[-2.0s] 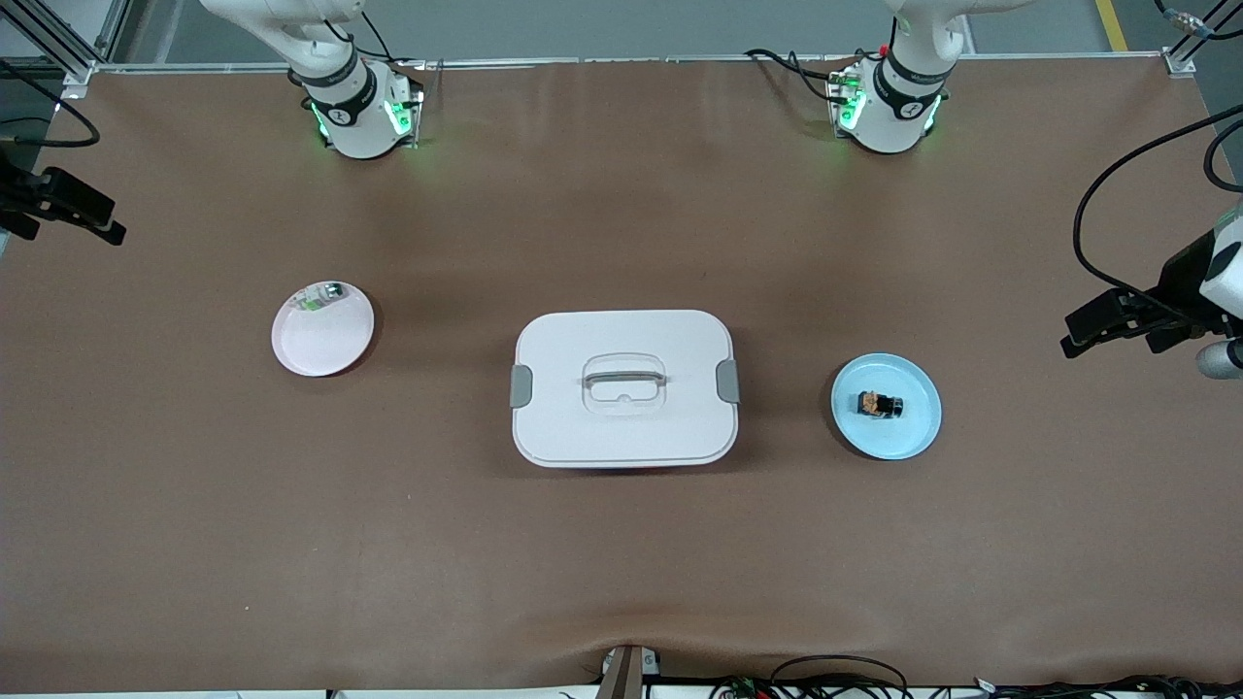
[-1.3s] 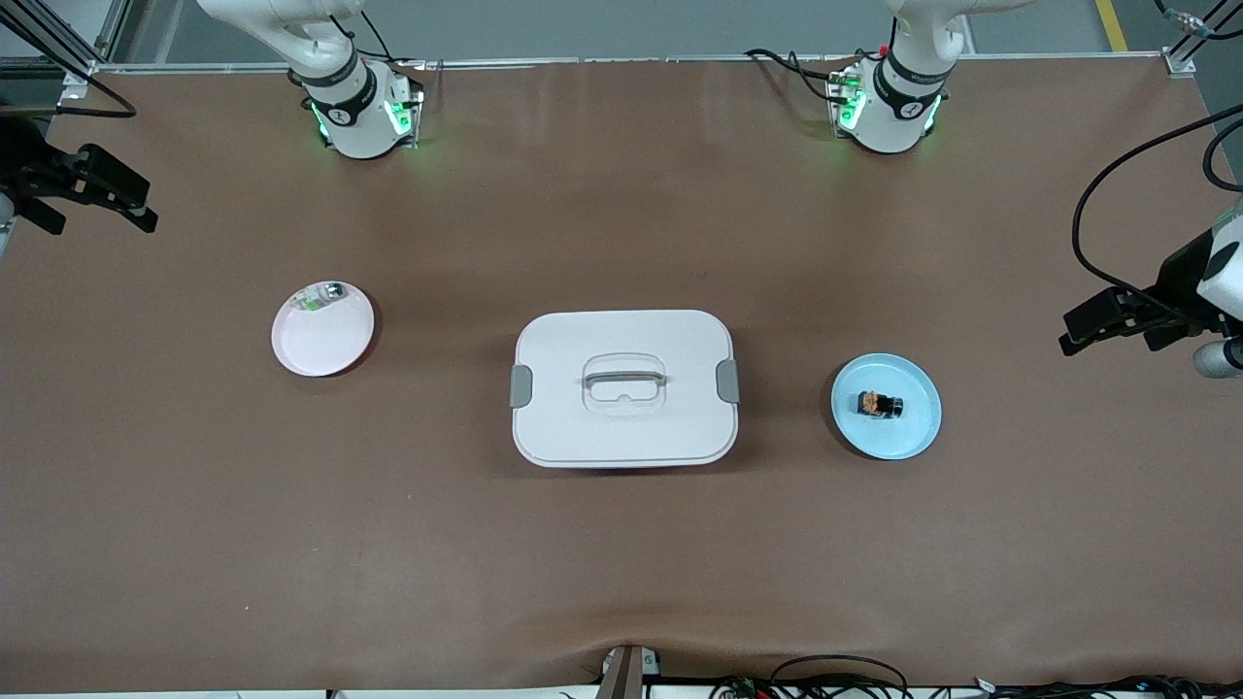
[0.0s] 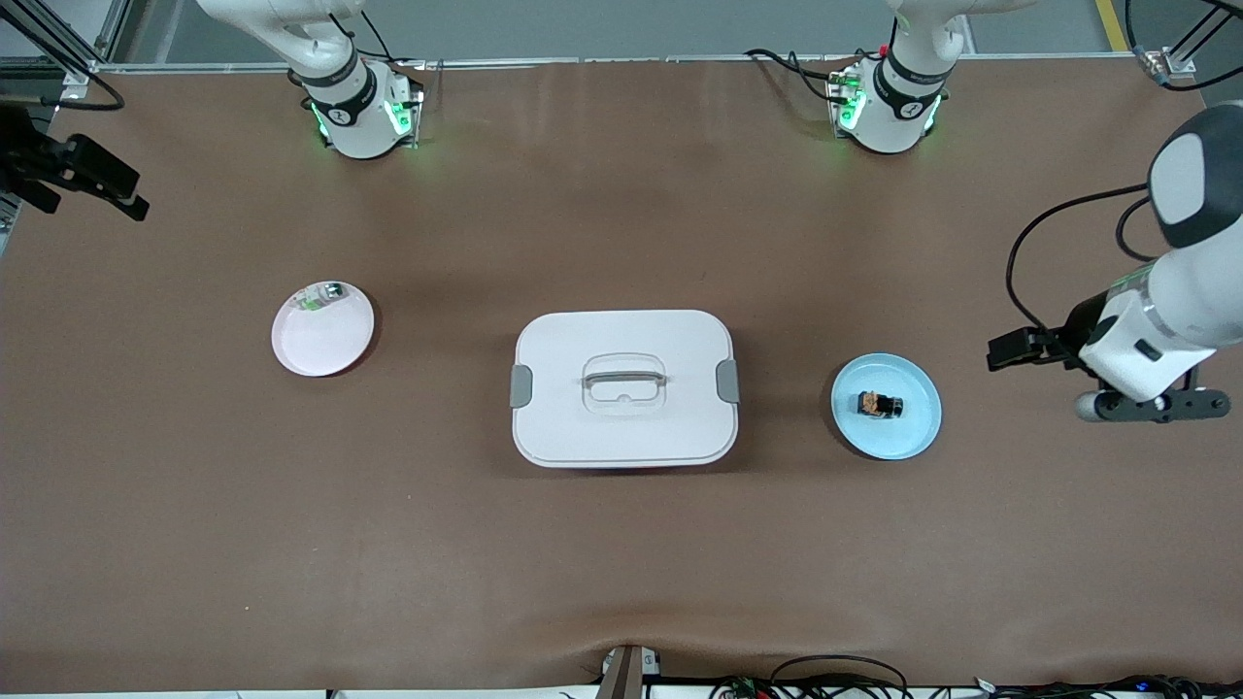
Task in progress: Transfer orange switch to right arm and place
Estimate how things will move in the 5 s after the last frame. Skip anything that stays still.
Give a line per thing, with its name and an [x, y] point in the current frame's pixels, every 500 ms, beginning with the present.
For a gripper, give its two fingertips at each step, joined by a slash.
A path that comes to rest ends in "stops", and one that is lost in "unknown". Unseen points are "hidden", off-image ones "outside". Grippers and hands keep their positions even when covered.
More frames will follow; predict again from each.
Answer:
robot's left gripper: [994, 364]/[1064, 362] [933, 388]/[996, 387] [900, 394]/[958, 394] [879, 392]/[935, 395] [872, 400]/[927, 404] [861, 401]/[914, 406] [858, 402]/[910, 409] [857, 402]/[908, 409] [857, 403]/[907, 409] [862, 404]/[901, 409] [877, 395]/[917, 397]
robot's right gripper: [60, 207]/[142, 214] [56, 208]/[141, 211] [65, 212]/[148, 215] [70, 214]/[152, 217] [49, 214]/[131, 219] [43, 235]/[126, 240] [55, 248]/[137, 252] [67, 271]/[149, 274] [67, 268]/[147, 272] [73, 257]/[154, 261] [57, 250]/[137, 257]

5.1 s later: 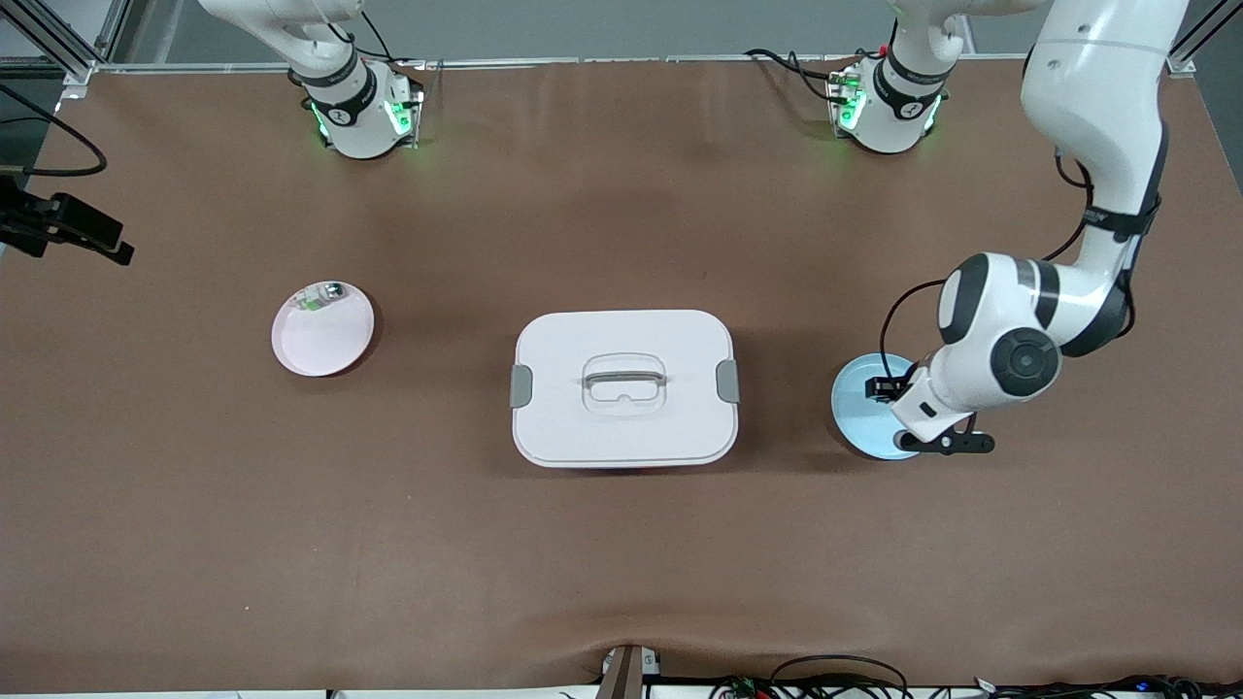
orange and black switch: [888, 388] [826, 375] [765, 363] [704, 350] [601, 287] [557, 266] [544, 265] stops
robot's left gripper: [878, 393]/[919, 394] [852, 384]/[894, 370] [776, 375]/[805, 339] [694, 365]/[705, 316] [583, 309]/[590, 259] [548, 296]/[558, 247] [535, 290]/[546, 242] stops
robot's right gripper: [47, 250]/[128, 257] [28, 258]/[110, 266] [56, 254]/[136, 259] [203, 277]/[264, 278] [348, 296]/[394, 291] [448, 302]/[491, 286] [512, 272]/[560, 250] [515, 274]/[562, 256] [518, 271]/[564, 258] [524, 266]/[568, 253] [536, 282]/[573, 272]

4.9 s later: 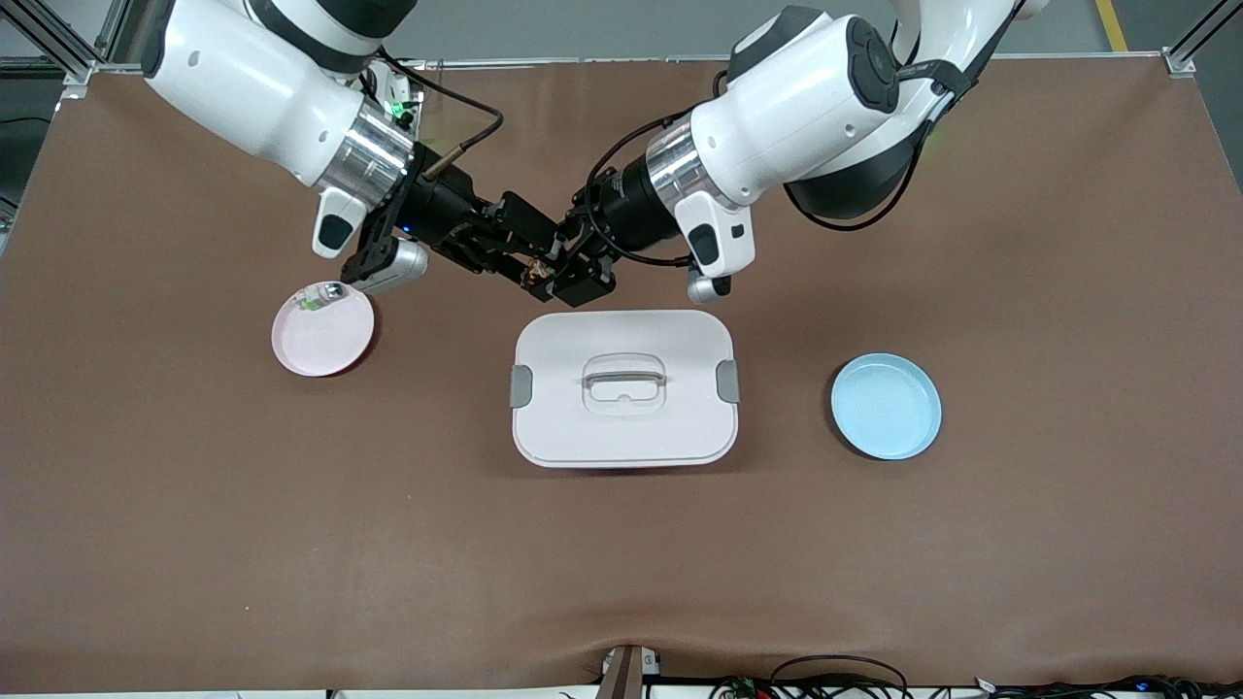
orange and black switch: [546, 268] [546, 268] [546, 268] [522, 290] [451, 309] [367, 330] [327, 338] [288, 346] [257, 349] [252, 341] [259, 336]
robot's left gripper: [536, 293]/[547, 245] [536, 292]/[547, 244] [535, 290]/[546, 243] [544, 299]/[557, 235] [579, 328]/[587, 263] [640, 337]/[659, 275] [744, 336]/[803, 301] [890, 336]/[962, 317] [974, 302]/[1052, 298] [1030, 292]/[1110, 291] [1094, 280]/[1177, 277]
robot's right gripper: [534, 280]/[574, 269] [546, 281]/[568, 274] [545, 279]/[567, 273] [525, 281]/[546, 276] [446, 306]/[467, 297] [337, 333]/[357, 317] [269, 350]/[286, 330] [257, 358]/[272, 337] [231, 352]/[246, 331] [207, 336]/[220, 316] [252, 342]/[263, 324]

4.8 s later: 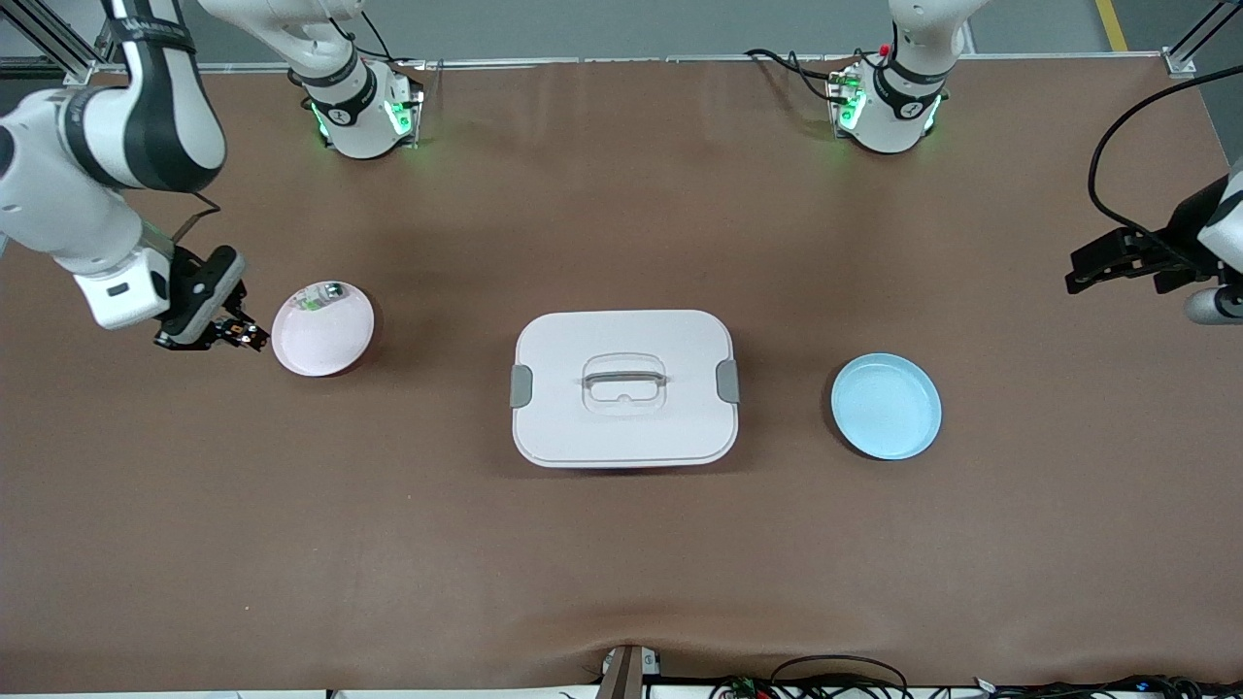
orange and black switch: [249, 336] [277, 336] [304, 336] [319, 336] stops
robot's left gripper: [1073, 286]/[1155, 285] [1105, 266]/[1191, 262] [1118, 267]/[1204, 261] [1105, 269]/[1192, 263] [1103, 269]/[1190, 263] [1101, 269]/[1188, 264] [1090, 268]/[1175, 266] stops
robot's right gripper: [233, 342]/[246, 324] [266, 346]/[274, 328] [298, 345]/[303, 329] [315, 342]/[319, 327] [317, 346]/[322, 329] [311, 354]/[322, 309] [305, 356]/[320, 310] [293, 352]/[311, 304] [271, 351]/[299, 303] [215, 332]/[256, 284] [169, 317]/[230, 286]

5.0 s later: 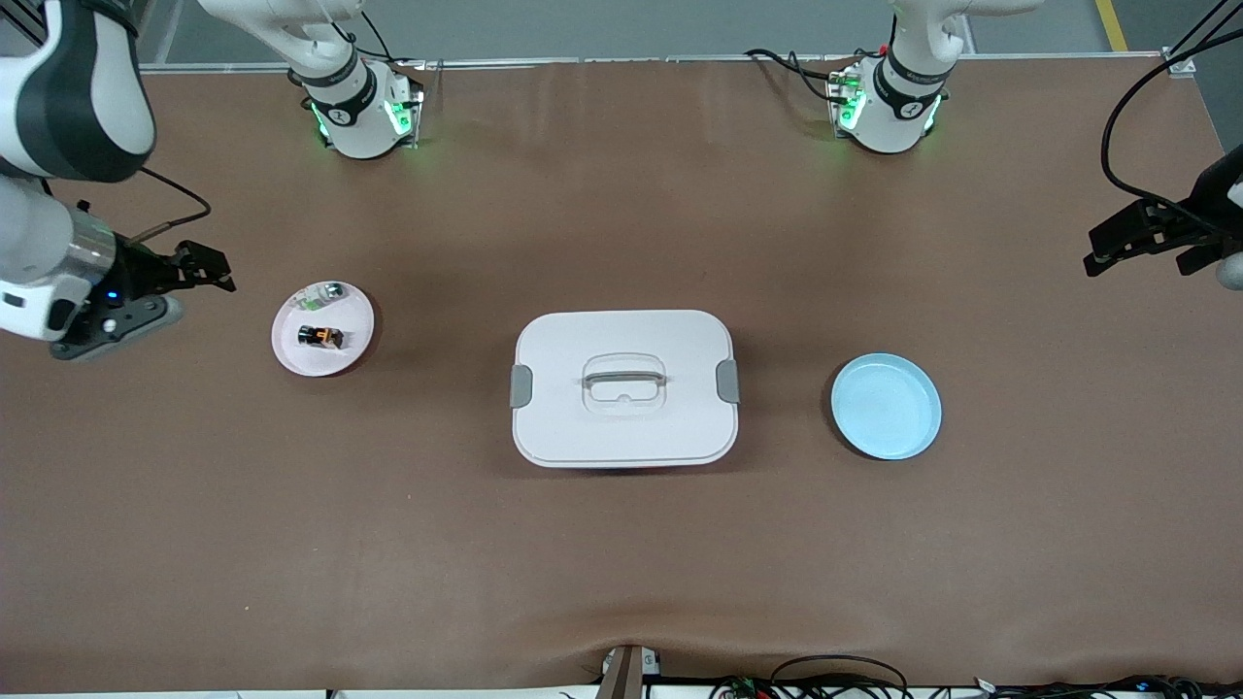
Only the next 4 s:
robot's right gripper: [166, 315]/[228, 286] [131, 286]/[203, 281] [89, 270]/[166, 270] [113, 252]/[187, 264] [103, 232]/[178, 249] [108, 221]/[185, 236] [104, 204]/[183, 219] [40, 205]/[120, 220] [6, 219]/[86, 236]

